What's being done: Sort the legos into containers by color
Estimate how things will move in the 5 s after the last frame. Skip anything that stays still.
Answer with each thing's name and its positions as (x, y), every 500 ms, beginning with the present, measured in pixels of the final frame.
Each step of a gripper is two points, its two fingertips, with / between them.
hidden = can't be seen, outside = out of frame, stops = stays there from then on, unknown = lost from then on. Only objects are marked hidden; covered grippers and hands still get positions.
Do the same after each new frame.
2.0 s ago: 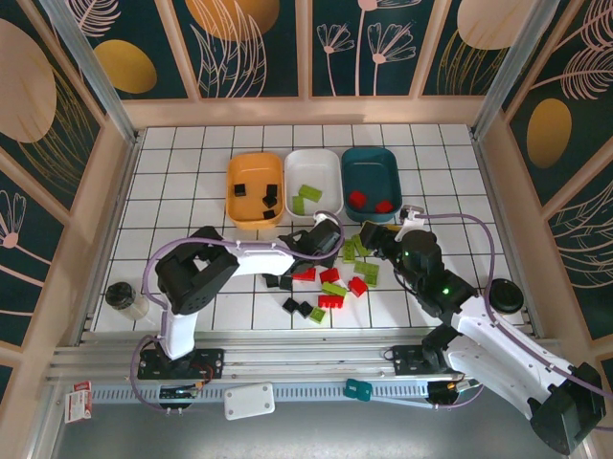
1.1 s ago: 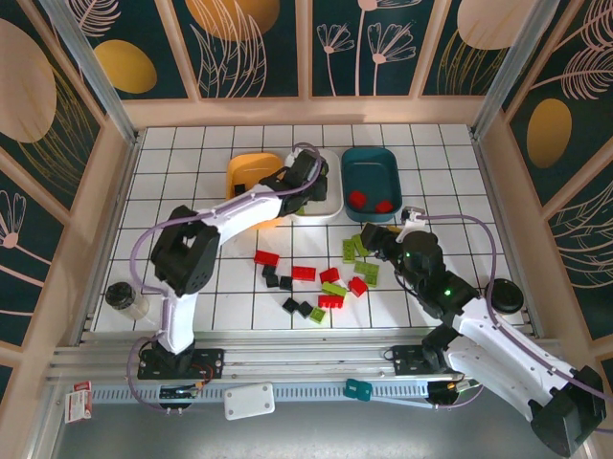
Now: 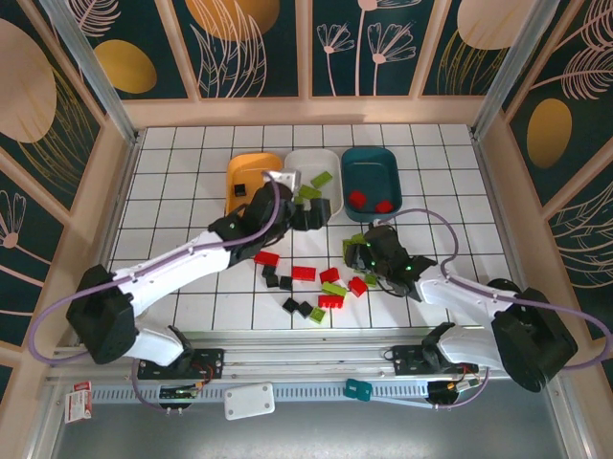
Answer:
green lego brick: (349, 251) hidden hidden hidden hidden hidden (308, 203) stops
green lego brick: (361, 244) hidden hidden hidden hidden hidden (361, 244) hidden hidden (328, 195) hidden
robot's left gripper: (293, 202)/(325, 203) (260, 239)/(291, 237) (255, 238)/(286, 236) (254, 238)/(285, 235) (251, 240)/(283, 237) (244, 246)/(275, 241) (240, 248)/(271, 243) (241, 251)/(272, 246) (240, 253)/(271, 248) (236, 254)/(268, 249) (233, 262)/(266, 258)
robot's right gripper: (350, 253)/(367, 255) (340, 252)/(352, 253) (327, 249)/(342, 248) (339, 253)/(354, 253) (334, 245)/(343, 245) (312, 191)/(320, 191) (305, 182)/(323, 181) (349, 242)/(372, 242) (356, 244)/(365, 244) (325, 204)/(334, 203) (299, 181)/(319, 179)

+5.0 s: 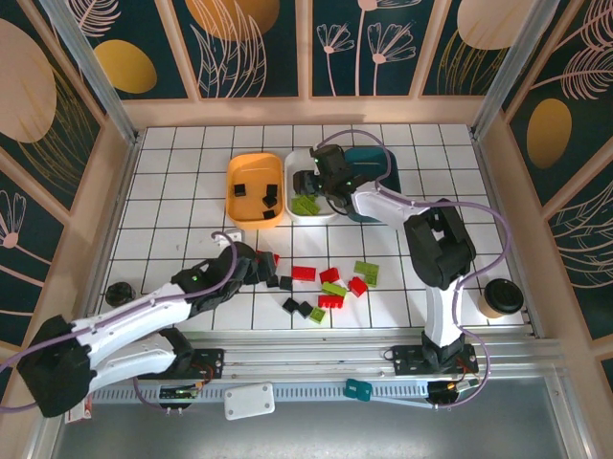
long red lego brick: (266, 258) hidden hidden hidden (379, 190) (381, 181) (381, 175) stops
robot's left gripper: (233, 262)/(266, 258) (248, 253)/(279, 255) (256, 255)/(276, 257) (318, 194)/(338, 195) (363, 177)/(388, 177) (335, 166)/(367, 164) (231, 217)/(262, 210) (211, 241)/(240, 231) stops
robot's right gripper: (299, 181)/(319, 179) (317, 195)/(338, 194) (327, 196)/(348, 195) (359, 209)/(380, 212) (369, 219)/(390, 223) (336, 251)/(356, 249) (272, 271)/(291, 261) (259, 278)/(277, 267) (264, 285)/(275, 277) (268, 256)/(277, 251) (253, 185)/(262, 183)

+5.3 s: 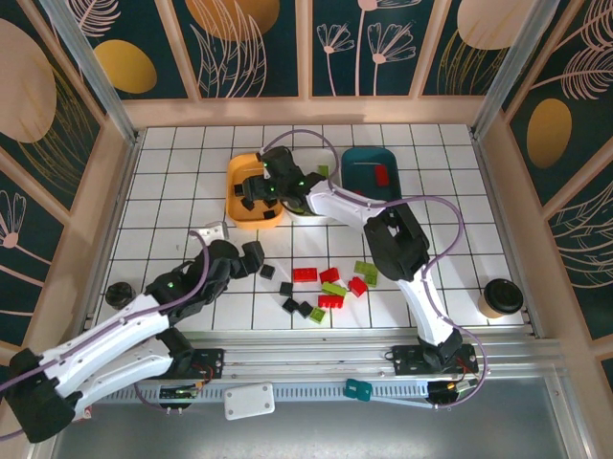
black lego brick: (267, 272) hidden hidden hidden hidden (255, 195) hidden hidden (254, 194) stops
robot's left gripper: (223, 253)/(255, 246) (248, 275)/(273, 275) (260, 270)/(279, 272) (266, 262)/(276, 262) (247, 191)/(258, 188) (242, 184)/(268, 176) (248, 218)/(279, 212) (240, 230)/(270, 222) (240, 235)/(270, 227) (244, 246)/(274, 239) (249, 249)/(278, 244)
robot's right gripper: (249, 187)/(268, 183) (278, 201)/(297, 198) (295, 205)/(315, 203) (309, 210)/(330, 208) (319, 228)/(339, 227) (316, 259)/(336, 255) (320, 275)/(341, 270) (322, 275)/(337, 271) (330, 252)/(337, 250) (370, 194)/(377, 195) (362, 176)/(380, 181)

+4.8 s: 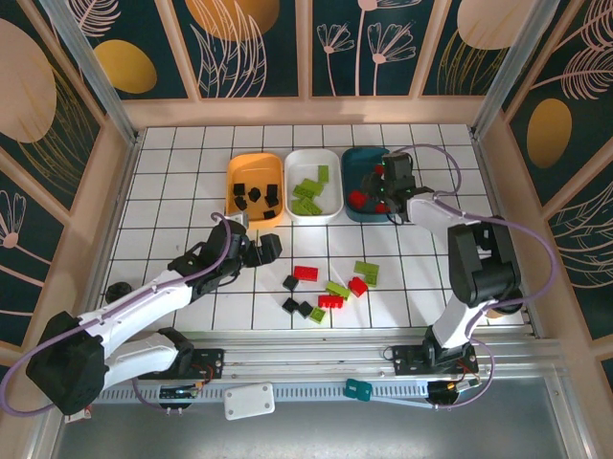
long red lego brick: (306, 273) (306, 273) hidden hidden (362, 190) hidden (369, 192) stops
robot's left gripper: (246, 248)/(276, 242) (275, 258)/(306, 263) (287, 269)/(316, 279) (295, 271)/(313, 278) (314, 223)/(333, 227) (355, 173)/(374, 175) (341, 173)/(372, 173) (278, 217)/(308, 216) (229, 246)/(259, 240) (223, 254)/(254, 246) (222, 251)/(254, 244)
robot's right gripper: (368, 183)/(380, 187) (357, 185)/(376, 189) (357, 211)/(376, 214) (362, 212)/(381, 215) (376, 207)/(395, 212) (386, 207)/(404, 212) (367, 233)/(384, 236) (321, 285)/(338, 279) (285, 284)/(304, 275) (287, 286)/(299, 279) (278, 233)/(286, 229)

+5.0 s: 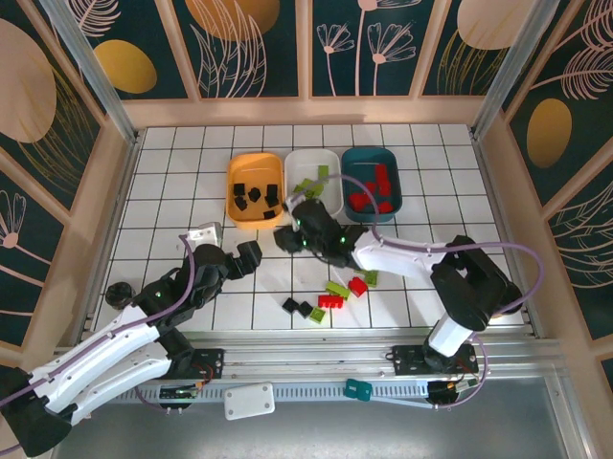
black lego brick: (290, 305) (290, 305) (290, 305) hidden hidden hidden hidden (255, 202) stops
robot's left gripper: (222, 251)/(254, 244) (230, 254)/(262, 250) (273, 289)/(298, 298) (274, 307)/(295, 317) (283, 302)/(295, 308) (270, 256)/(279, 257) (254, 186)/(266, 182) (244, 181)/(274, 170) (220, 202)/(248, 190) (219, 207)/(247, 195) (215, 218)/(244, 205)
robot's right gripper: (278, 235)/(287, 231) (251, 188)/(265, 184) (279, 194)/(296, 192) (291, 209)/(309, 207) (294, 203)/(311, 201) (304, 206)/(321, 204) (318, 227)/(335, 225) (295, 277)/(312, 268) (295, 306)/(311, 292) (300, 310)/(311, 299) (285, 263)/(293, 258)

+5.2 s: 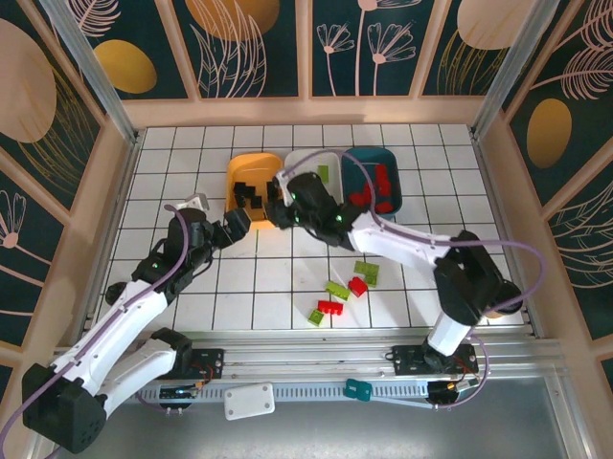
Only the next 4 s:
small green lego brick: (316, 317) (316, 317) (316, 317) hidden hidden hidden hidden hidden (305, 186)
robot's left gripper: (214, 228)/(242, 214) (230, 243)/(258, 233) (286, 288)/(314, 298) (306, 311)/(327, 323) (306, 311)/(316, 317) (277, 235)/(287, 235) (296, 183)/(307, 182) (286, 179)/(315, 176) (262, 218)/(292, 216)
robot's right gripper: (269, 208)/(277, 204) (255, 184)/(272, 181) (309, 191)/(327, 192) (328, 198)/(346, 199) (335, 198)/(353, 198) (343, 210)/(361, 211) (340, 234)/(358, 235) (325, 284)/(340, 280) (317, 306)/(331, 297)

